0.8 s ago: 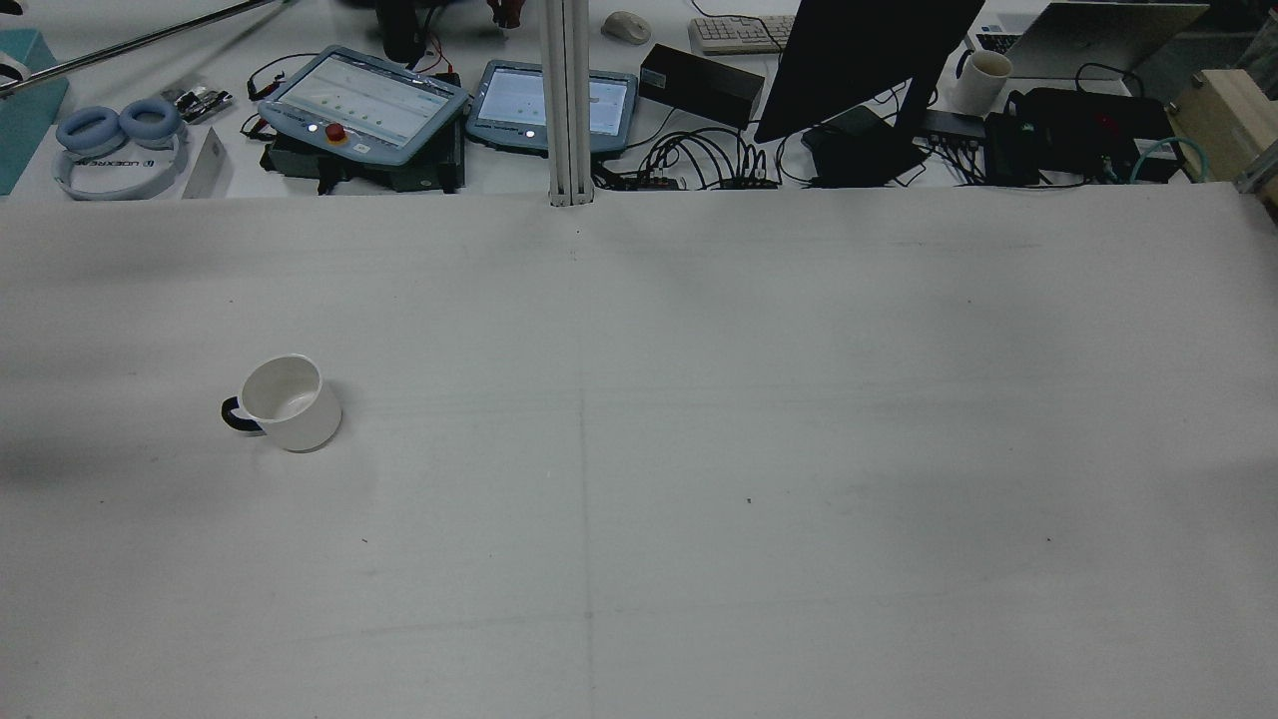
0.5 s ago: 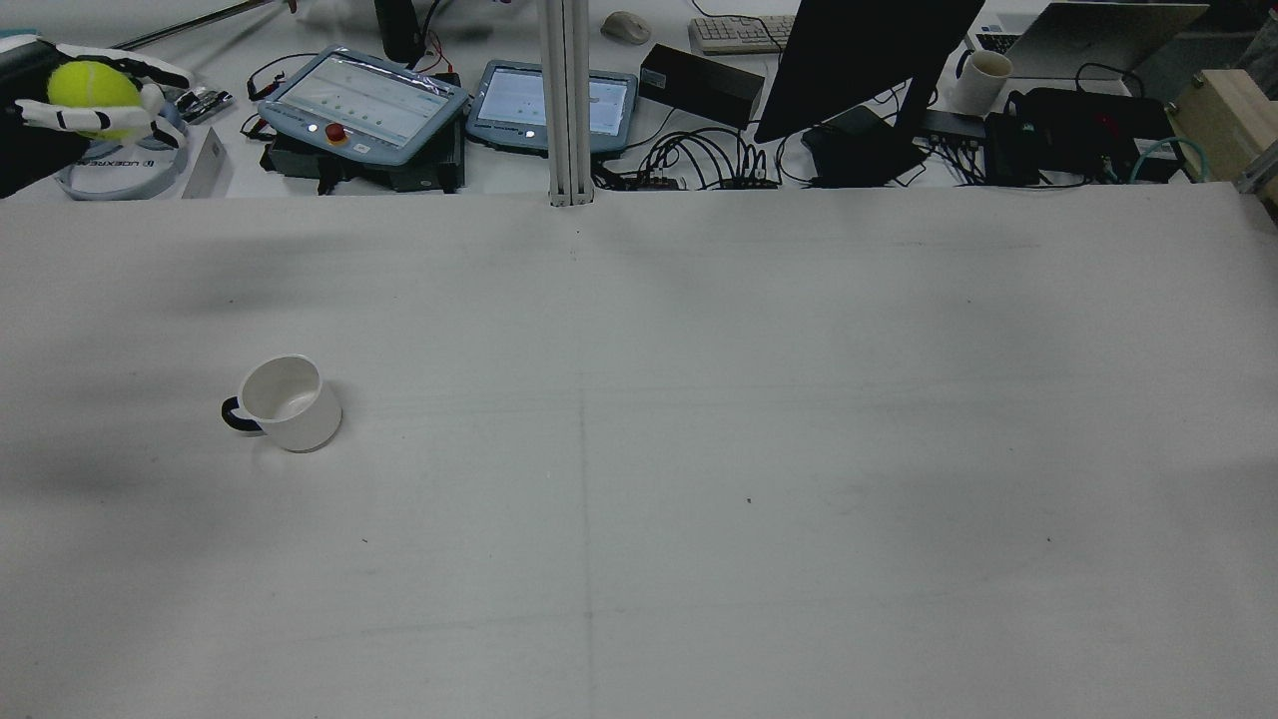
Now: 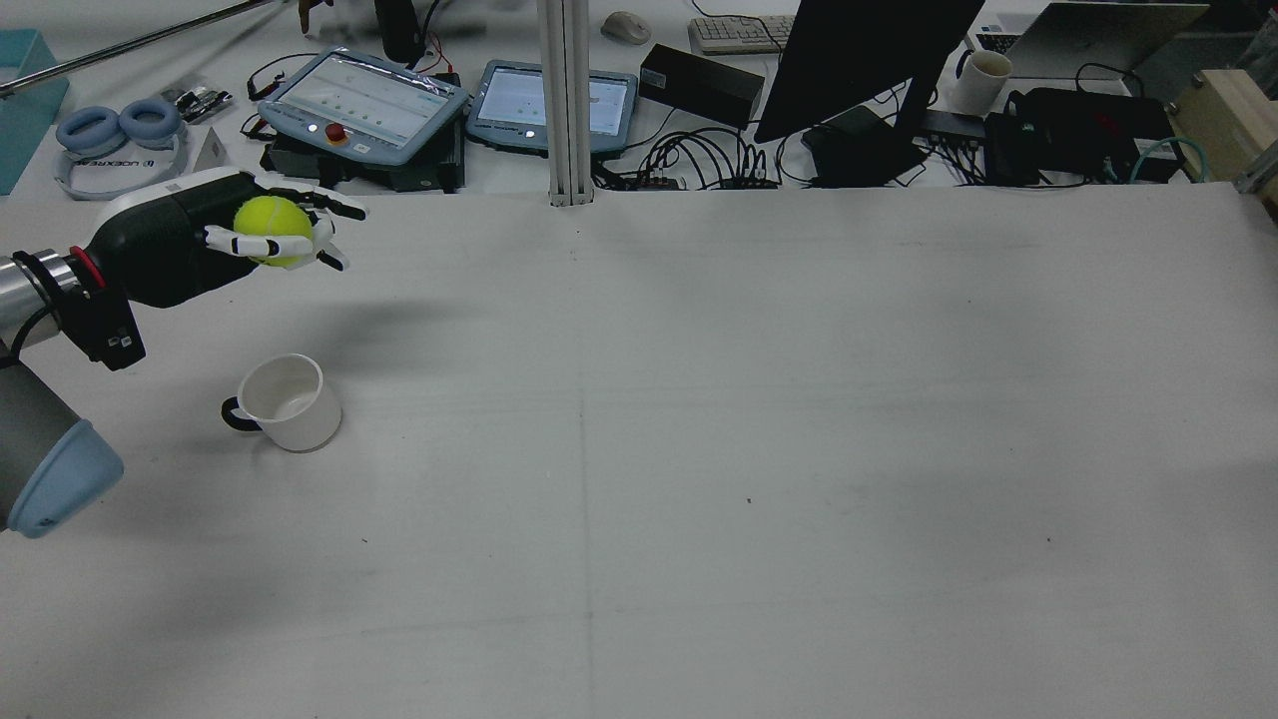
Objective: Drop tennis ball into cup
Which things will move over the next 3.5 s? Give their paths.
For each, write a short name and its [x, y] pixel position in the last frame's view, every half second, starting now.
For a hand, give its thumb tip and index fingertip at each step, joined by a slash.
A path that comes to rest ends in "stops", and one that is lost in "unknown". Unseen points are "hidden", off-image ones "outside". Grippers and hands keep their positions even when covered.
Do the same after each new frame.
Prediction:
yellow tennis ball: [274, 232] [266, 259] [259, 286] [253, 294] [252, 300] [268, 338] [285, 377] [294, 397]
five-fingered robot hand: [310, 246]/[339, 266] [299, 270]/[316, 291] [289, 296]/[294, 315] [280, 334]/[293, 310] [281, 328]/[288, 301] [245, 261]/[263, 230] [209, 194]/[238, 159] [190, 158]/[224, 120]

